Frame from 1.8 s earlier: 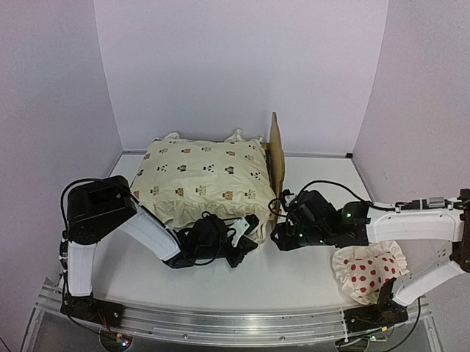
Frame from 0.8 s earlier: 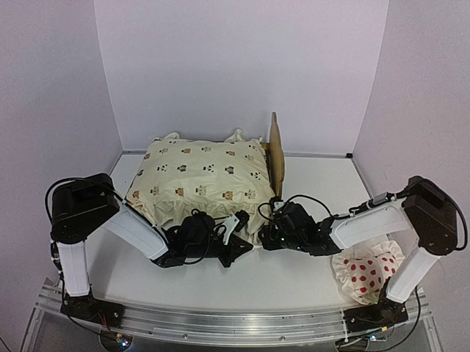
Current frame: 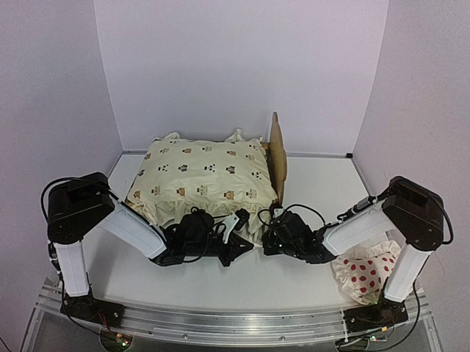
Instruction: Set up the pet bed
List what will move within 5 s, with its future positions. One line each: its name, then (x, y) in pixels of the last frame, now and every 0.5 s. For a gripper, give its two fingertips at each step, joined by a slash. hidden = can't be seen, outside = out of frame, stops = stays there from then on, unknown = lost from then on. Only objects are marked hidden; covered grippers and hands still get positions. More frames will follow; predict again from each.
robot's left gripper: (252, 245)/(252, 246) (261, 236)/(261, 237) (267, 233)/(267, 234) (270, 233)/(270, 233) (271, 235)/(271, 235) (272, 234)/(273, 234) (272, 234)/(273, 234) (273, 235)/(273, 235) (273, 235)/(273, 235) (273, 235)/(273, 235) (268, 234)/(273, 238)
robot's right gripper: (264, 237)/(267, 237) (269, 236)/(269, 236) (273, 231)/(273, 231) (274, 236)/(274, 236) (272, 240)/(274, 239) (273, 242)/(281, 240) (274, 222)/(287, 221) (273, 222)/(282, 222) (274, 224)/(280, 224) (276, 223)/(276, 223) (284, 223)/(284, 223)

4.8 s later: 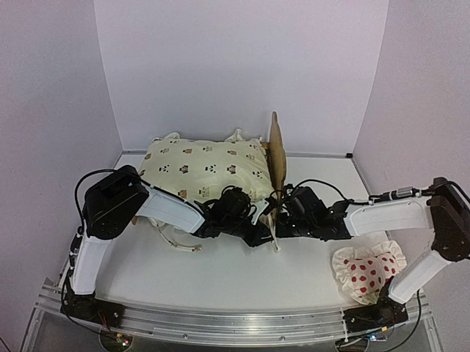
robot's left gripper: (270, 234)/(274, 238) (263, 235)/(269, 240) (253, 233)/(262, 243) (249, 227)/(259, 243) (255, 223)/(262, 241) (260, 226)/(263, 233) (261, 231)/(261, 231) (250, 241)/(250, 241) (243, 246)/(244, 247) (244, 247)/(244, 247) (232, 245)/(232, 246)
robot's right gripper: (279, 224)/(279, 224) (289, 223)/(289, 223) (295, 225)/(295, 225) (295, 228)/(295, 228) (293, 229)/(293, 229) (292, 229)/(292, 229) (292, 230)/(292, 230) (292, 225)/(292, 225) (293, 224)/(293, 224) (293, 225)/(293, 225) (296, 223)/(296, 223)

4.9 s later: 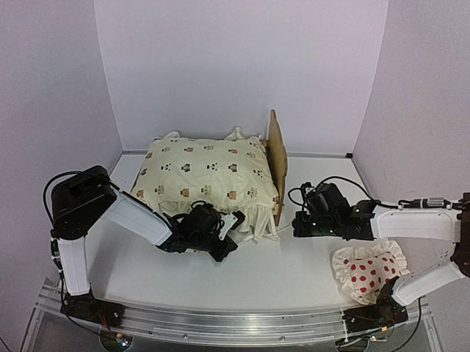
small ruffled strawberry-print pillow: (370, 272) (370, 272) (370, 272) (370, 272) (370, 272) (370, 272) (370, 272) (370, 272) (370, 272) (364, 274) (316, 274)
robot's left gripper: (235, 246)/(236, 247) (217, 238)/(218, 239) (198, 227)/(198, 227) (173, 228)/(173, 228) (171, 224)/(171, 224) (162, 225)/(168, 225) (148, 217)/(172, 217) (142, 213)/(167, 211) stops
robot's right gripper: (295, 223)/(295, 223) (300, 220)/(300, 220) (308, 212)/(308, 212) (309, 196)/(309, 196) (311, 197)/(311, 197) (320, 202)/(321, 203) (317, 202)/(335, 215) (338, 211)/(361, 225) (355, 244)/(380, 260) (353, 265)/(369, 275) (295, 266)/(310, 266)

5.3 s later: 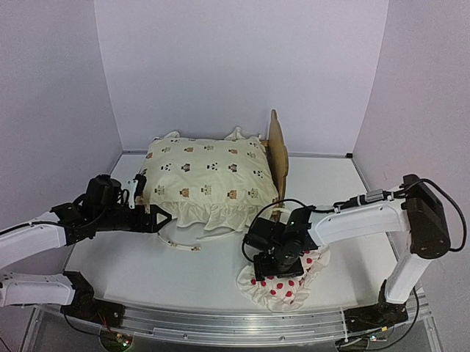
small ruffled strawberry-print pillow: (283, 274) (284, 272) (284, 271) (285, 268) (281, 246) (257, 174) (244, 133) (249, 141) (255, 141) (253, 150) (253, 150)
robot's left gripper: (149, 217)/(170, 218) (200, 229)/(221, 238) (258, 251)/(279, 265) (275, 259)/(289, 268) (281, 251)/(281, 251) (252, 145)/(252, 145) (245, 121)/(246, 120) (245, 139)/(245, 139) (251, 138)/(252, 138) (242, 145)/(260, 139) (223, 125)/(249, 118)
robot's right gripper: (259, 276)/(285, 273) (288, 248)/(320, 243) (330, 242)/(361, 238) (340, 245)/(371, 241) (343, 244)/(374, 239) (344, 240)/(374, 236) (342, 241)/(373, 237) (342, 241)/(373, 238) (342, 241)/(373, 238) (342, 241)/(373, 238) (342, 235)/(373, 231)

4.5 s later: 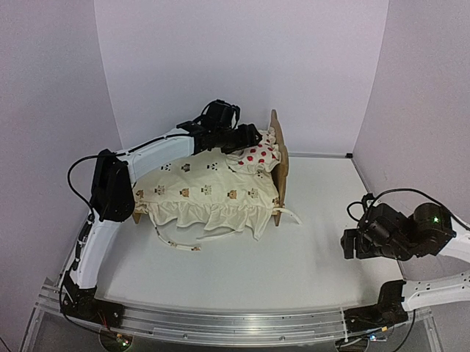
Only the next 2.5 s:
robot's left gripper: (242, 145)/(260, 139) (223, 125)/(249, 118) (174, 148)/(203, 145) (140, 200)/(169, 200) (131, 208)/(160, 202) (134, 222)/(164, 220)
robot's right gripper: (342, 241)/(373, 238) (342, 235)/(373, 231) (319, 226)/(351, 218) (309, 223)/(341, 217) (308, 231)/(340, 224) (302, 238)/(332, 228)

